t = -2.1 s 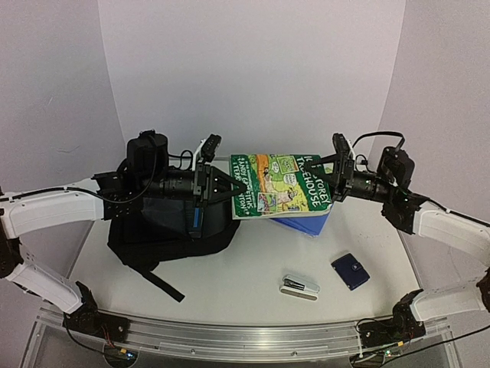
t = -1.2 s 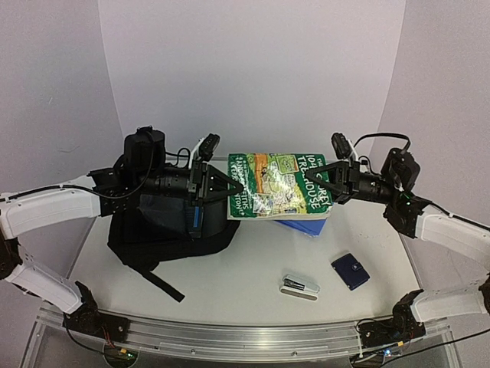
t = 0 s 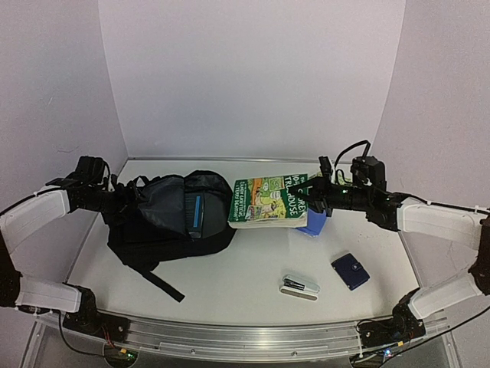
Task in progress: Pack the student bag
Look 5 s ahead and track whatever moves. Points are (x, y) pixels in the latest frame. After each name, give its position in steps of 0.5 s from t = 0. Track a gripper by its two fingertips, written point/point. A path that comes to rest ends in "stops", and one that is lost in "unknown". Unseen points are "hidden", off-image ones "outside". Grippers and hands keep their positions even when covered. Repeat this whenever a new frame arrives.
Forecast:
dark green paperback book: (269, 201) (250, 193) (228, 198) (207, 208) (188, 208) (172, 219) (179, 219) (171, 219) (163, 218) (156, 218) (156, 218)
black backpack: (172, 219) (172, 218) (169, 217) (166, 218) (164, 218) (162, 219) (168, 222) (167, 223) stops
robot's left gripper: (129, 218)/(147, 200) (145, 207)/(148, 204) (144, 190)/(144, 190) (147, 188)/(147, 188) (151, 185)/(151, 185) (155, 187)/(155, 187) (155, 187)/(155, 187) (155, 188)/(155, 188) (153, 191)/(153, 191) (134, 214)/(135, 213) (113, 217)/(132, 198)
robot's right gripper: (290, 190)/(292, 194) (271, 180)/(273, 184) (247, 176)/(249, 180) (223, 198)/(226, 201) (200, 200)/(204, 204) (184, 216)/(197, 222) (198, 216)/(211, 220) (184, 219)/(192, 221) (174, 224)/(183, 226) (200, 177)/(221, 182) (306, 171)/(327, 182)

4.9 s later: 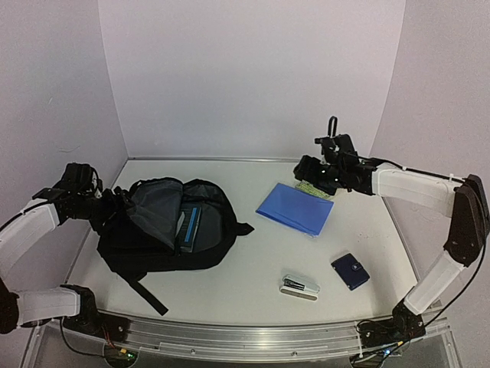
dark green paperback book: (156, 218) (156, 218) (156, 218) (156, 218) (156, 218) (156, 218) (156, 218) (154, 218) (146, 219) stops
lime green paperback book: (316, 188) (316, 188) (316, 188) (316, 188) (320, 195) (332, 215) (333, 219) (328, 222) (310, 226) (302, 228) (302, 228)
blue plastic folder: (296, 209) (296, 209) (296, 209) (296, 210) (292, 215) (282, 227) (281, 227) (274, 227) (254, 223) (247, 222) (247, 222)
black backpack: (166, 226) (166, 226) (166, 226) (166, 226) (166, 226) (166, 226) (166, 226) (164, 226) (157, 226) stops
robot's left gripper: (115, 222)/(133, 204) (109, 209)/(130, 189) (107, 207)/(128, 188) (106, 208)/(128, 188) (105, 207)/(127, 188) (104, 205)/(125, 186) (114, 198)/(134, 179) (135, 203)/(154, 185) (151, 204)/(171, 189) (214, 211)/(238, 204) (257, 226)/(275, 221)
robot's right gripper: (295, 170)/(317, 181) (336, 182)/(350, 192) (343, 180)/(353, 190) (345, 181)/(346, 182) (349, 191)/(349, 192) (360, 212)/(360, 212) (362, 187)/(380, 201) (344, 202)/(363, 212) (319, 218)/(337, 224) (325, 212)/(343, 222) (325, 224)/(337, 233)

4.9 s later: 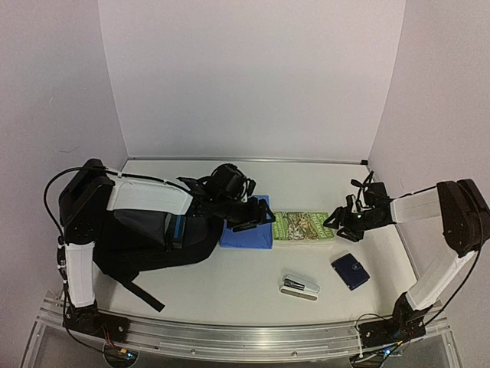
lime green paperback book: (302, 228) (302, 228) (303, 228) (308, 227) (312, 193) (296, 189) (288, 188) (289, 185) (261, 196) (255, 193) (259, 200)
robot's left gripper: (256, 226)/(274, 220) (267, 237)/(280, 233) (273, 240)/(282, 236) (275, 239)/(284, 236) (251, 202)/(273, 197) (231, 181)/(255, 179) (240, 184)/(258, 180) (253, 182)/(255, 181) (228, 192)/(231, 190) (222, 190)/(225, 188) (225, 193)/(226, 191)
robot's right gripper: (325, 223)/(338, 233) (323, 228)/(334, 237) (322, 227)/(331, 238) (324, 230)/(327, 235) (332, 193)/(334, 197) (317, 188)/(318, 191) (314, 189)/(314, 193) (314, 184)/(314, 188) (310, 171)/(315, 186) (293, 190)/(298, 201) (283, 195)/(285, 201)

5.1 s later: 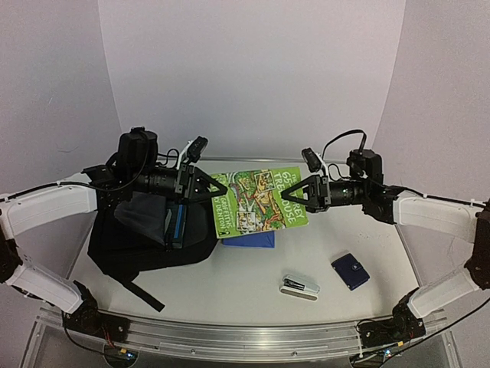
dark green paperback book: (143, 219) (143, 219) (143, 219) (143, 219) (140, 223) (136, 228) (134, 231) (133, 233) hidden hidden hidden
lime green paperback book: (260, 202) (256, 197) (261, 188) (261, 191) (231, 197) (193, 204) (178, 213) (159, 222) (147, 229) (148, 231) (142, 231)
blue plastic folder: (249, 221) (249, 221) (249, 221) (249, 221) (249, 224) (248, 227) (249, 228) (250, 230) (253, 232) stops
robot's left gripper: (224, 192)/(226, 190) (212, 191)/(216, 186) (116, 199)/(134, 178) (116, 222)/(126, 208) (124, 192)/(124, 191) (128, 185)/(128, 185) (130, 184)/(130, 184) (160, 186)/(160, 186) (158, 182)/(158, 182) (150, 189)/(150, 189) (147, 193)/(148, 193)
robot's right gripper: (282, 195)/(284, 201) (279, 196)/(279, 198) (284, 188)/(286, 192) (282, 192)/(285, 195) (259, 193)/(261, 197) (211, 198)/(214, 203) (191, 215)/(194, 219) (170, 221)/(174, 225) (159, 231)/(167, 236) (172, 227)/(182, 230) (164, 226)/(170, 228)

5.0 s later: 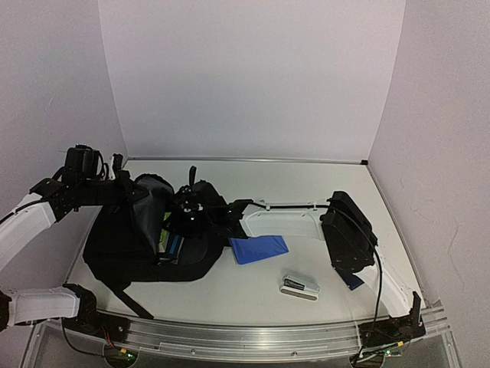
blue plastic folder: (253, 232) (253, 232) (253, 232) (253, 232) (253, 232) (252, 232) (250, 232) (254, 225) (270, 201) (258, 210) (238, 227)
robot's left gripper: (147, 193)/(147, 193) (132, 201)/(132, 201) (113, 227)/(114, 226) (93, 232)/(108, 217) (81, 212)/(104, 192) (96, 210)/(117, 192) (104, 207)/(124, 190) (109, 206)/(128, 189) (123, 190)/(136, 173) (159, 184)/(173, 173) (193, 189)/(203, 184)
robot's right gripper: (164, 227)/(169, 229) (159, 232)/(167, 234) (178, 197)/(198, 201) (254, 199)/(272, 206) (268, 216)/(281, 222) (261, 212)/(271, 216) (260, 213)/(263, 215) (265, 207)/(265, 207) (285, 172)/(285, 172) (267, 183)/(267, 183) (247, 193)/(247, 193)

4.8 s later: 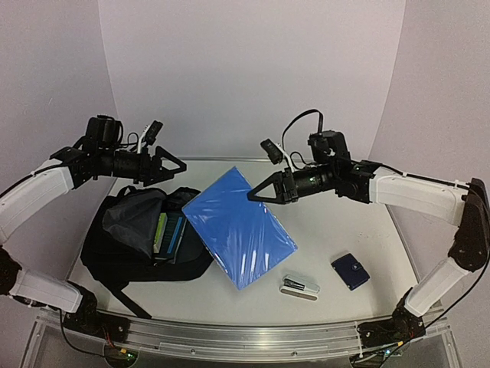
blue plastic folder: (240, 228) (236, 226) (235, 228) (223, 220) (216, 173) (223, 161) (226, 166) (242, 176) (243, 180) (241, 184) (221, 194)
robot's left gripper: (174, 175)/(186, 168) (201, 195)/(206, 189) (211, 199)/(211, 198) (203, 196)/(204, 195) (186, 159)/(188, 157) (191, 147)/(191, 145) (192, 158)/(193, 154) (133, 187)/(152, 167) (91, 215)/(112, 194) (104, 224)/(115, 208) (107, 200)/(107, 200)
robot's right gripper: (250, 196)/(250, 196) (247, 193)/(247, 193) (246, 194)/(246, 194) (259, 173)/(267, 178) (282, 166)/(289, 180) (262, 181)/(264, 192) (259, 176)/(259, 176) (264, 179)/(264, 179) (270, 189)/(270, 189) (265, 188)/(265, 188) (232, 197)/(232, 198)

